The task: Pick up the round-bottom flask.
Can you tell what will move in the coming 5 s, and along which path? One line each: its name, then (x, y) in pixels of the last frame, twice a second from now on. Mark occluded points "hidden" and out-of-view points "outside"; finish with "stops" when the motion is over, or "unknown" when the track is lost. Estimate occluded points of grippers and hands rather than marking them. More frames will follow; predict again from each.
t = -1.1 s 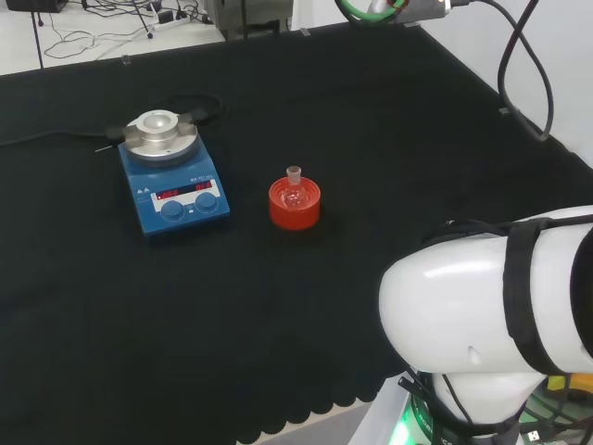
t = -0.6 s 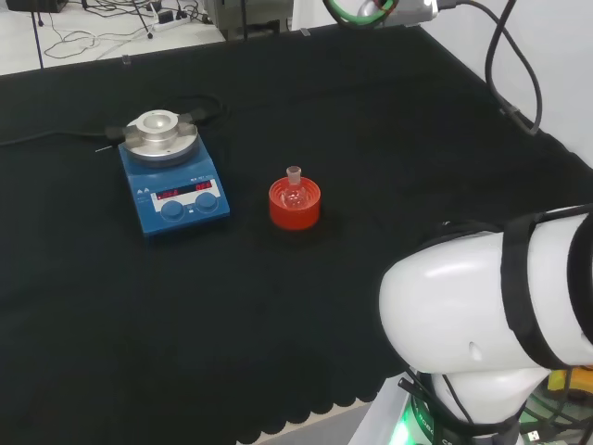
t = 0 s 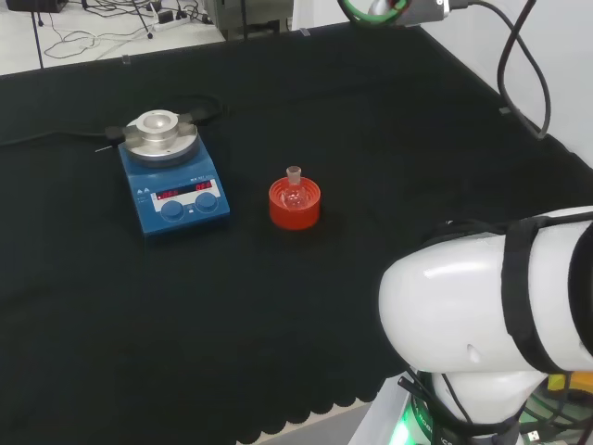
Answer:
robot's hand: outside outside (330, 53) (318, 109) (307, 144) (308, 161) (307, 164) (294, 169) (292, 168) (295, 170) (297, 176)

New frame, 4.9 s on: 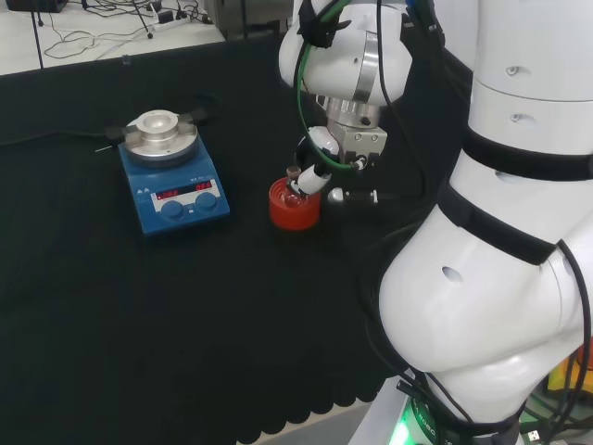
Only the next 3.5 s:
round-bottom glass flask: (294, 191) (294, 191) (291, 190) (295, 182) (300, 176) (299, 175) (291, 161) (284, 148)
robot's hand: (297, 177) (296, 176) (296, 177) (299, 171) (307, 164) (304, 169) (296, 154) unknown

